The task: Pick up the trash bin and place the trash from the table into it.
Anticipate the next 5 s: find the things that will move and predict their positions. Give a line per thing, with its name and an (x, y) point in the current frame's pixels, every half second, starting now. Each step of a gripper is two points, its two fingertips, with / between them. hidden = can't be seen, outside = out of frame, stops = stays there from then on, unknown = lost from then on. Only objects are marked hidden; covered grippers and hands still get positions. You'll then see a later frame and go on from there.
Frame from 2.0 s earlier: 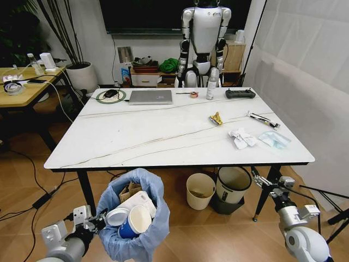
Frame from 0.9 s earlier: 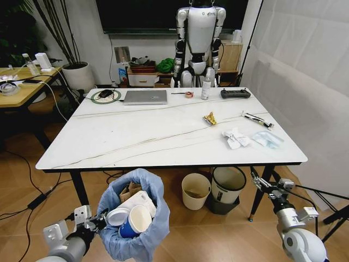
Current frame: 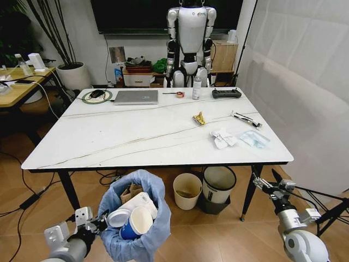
trash bin with blue liner: (135, 216) (135, 216) (135, 218) (135, 217) (136, 218) (135, 218) (133, 218) (130, 218) (128, 218) stops
light blue face mask: (255, 139) (246, 139) (237, 139) (227, 139) stops
crumpled white tissue: (224, 139) (215, 139) (207, 139) (198, 139) stops
yellow snack wrapper: (199, 118) (191, 118) (184, 118) (176, 118) stops
robot's left gripper: (107, 211)/(107, 211) (108, 211)/(108, 211) (108, 213)/(108, 213) (108, 213)/(108, 213) (108, 214)/(108, 214) (109, 213)/(109, 213) (106, 214)/(106, 214) (102, 216)/(102, 216) (100, 216)/(100, 216) stops
robot's right gripper: (271, 170)/(254, 168) (270, 170)/(253, 168) (269, 170)/(252, 168) (269, 168)/(252, 166) (269, 168)/(252, 166) (273, 157)/(253, 158) (271, 144)/(248, 145) (261, 132)/(243, 132) (247, 134)/(231, 133) (244, 139)/(229, 139) (239, 140)/(230, 139)

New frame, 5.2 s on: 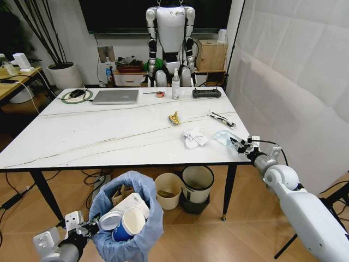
trash bin with blue liner: (127, 217) (127, 217) (129, 217) (130, 218) (130, 220) (129, 220) (130, 219) (128, 220) (126, 222) stops
light blue face mask: (227, 139) (223, 134) (195, 142) (157, 169) (130, 195) (119, 212) (121, 206) (119, 205) (116, 208) (113, 211) (114, 217)
robot's left gripper: (99, 215)/(99, 215) (99, 214)/(99, 214) (100, 214)/(100, 214) (102, 218)/(102, 218) (102, 219)/(102, 219) (102, 219)/(102, 219) (102, 218)/(102, 218) (101, 217)/(101, 217) (101, 220)/(101, 220) (95, 224)/(95, 224) (97, 221)/(98, 221)
robot's right gripper: (237, 139)/(232, 139) (232, 137)/(232, 137) (214, 140)/(214, 140) (170, 174)/(170, 174) (147, 186)/(147, 186) (130, 206)/(130, 206) (131, 198)/(131, 198) (131, 203)/(131, 203) (127, 207)/(127, 207) (119, 214)/(119, 214) (120, 219)/(120, 219)

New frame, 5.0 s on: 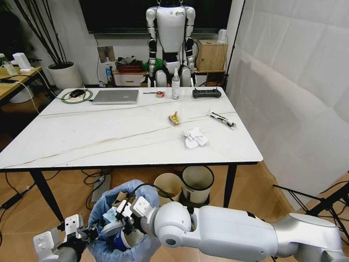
trash bin with blue liner: (124, 223) (123, 223) (125, 221) (127, 219) stops
light blue face mask: (114, 217) (111, 214) (112, 210) (114, 205) (114, 203) stops
crumpled white tissue: (195, 138) (195, 138) (195, 138) (195, 138) (195, 138) (195, 138) (190, 138) stops
robot's left gripper: (97, 221)/(98, 221) (98, 221)/(98, 221) (97, 222)/(97, 221) (101, 217)/(102, 217) (102, 215)/(102, 215) stops
robot's right gripper: (120, 219)/(120, 219) (113, 208)/(109, 214) (125, 177)/(110, 193) (199, 130)/(180, 135) (211, 124)/(194, 126) (201, 134)/(185, 136) (197, 137)/(187, 138) (191, 139)/(190, 139) (192, 138)/(192, 138) (198, 133)/(190, 134) (196, 134)/(181, 137)

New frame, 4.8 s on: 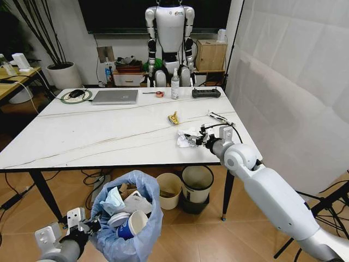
crumpled white tissue: (188, 138) (187, 138) (184, 137) (182, 135) (179, 132) (151, 145) (111, 184) (106, 201) (108, 202) (114, 205) (120, 210)
robot's right gripper: (199, 133)/(186, 135) (192, 135)/(177, 138) (189, 135)/(179, 137) (185, 138)/(185, 138) (184, 134)/(184, 134) (159, 147)/(159, 147) (118, 185)/(118, 185) (115, 204)/(115, 204) (121, 201)/(121, 201) (119, 210)/(119, 210) (131, 209)/(131, 209)

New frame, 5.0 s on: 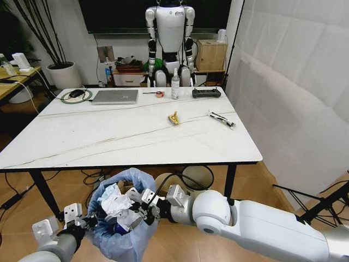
robot's right gripper: (131, 209)/(131, 209) (132, 199)/(124, 212) (140, 192)/(126, 215) (149, 174)/(134, 194) (180, 122)/(163, 128) (179, 118)/(162, 120) (177, 113)/(161, 115) (178, 114)/(163, 116) (179, 118)/(164, 120) (184, 120)/(169, 122) (183, 121)/(169, 123)

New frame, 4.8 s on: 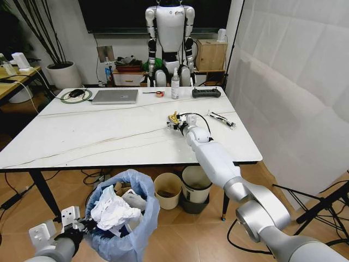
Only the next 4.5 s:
trash bin with blue liner: (123, 216) (123, 216) (123, 216) (123, 216) (122, 215) (123, 214) (123, 213) (123, 213) (125, 211) (128, 210)
crumpled white tissue: (115, 212) (115, 212) (115, 212) (115, 212) (115, 212) (115, 210) (115, 209) (114, 209) (117, 206) (120, 205)
yellow snack wrapper: (174, 118) (174, 118) (173, 118) (167, 121) (136, 137) (120, 174) (119, 185) (121, 188) (123, 187) (126, 186)
robot's left gripper: (95, 212)/(95, 212) (96, 212)/(96, 212) (95, 212)/(95, 212) (96, 212)/(96, 212) (96, 211)/(96, 211) (96, 209)/(96, 209) (96, 210)/(96, 210) (96, 209)/(96, 209) (98, 207)/(98, 207) (102, 204)/(102, 204)
robot's right gripper: (183, 121)/(169, 123) (182, 122)/(170, 123) (178, 123)/(175, 123) (174, 125)/(174, 125) (140, 145)/(140, 145) (130, 191)/(130, 191) (129, 191)/(127, 195) (137, 184)/(126, 198) (163, 137)/(146, 147) (226, 122)/(209, 123)

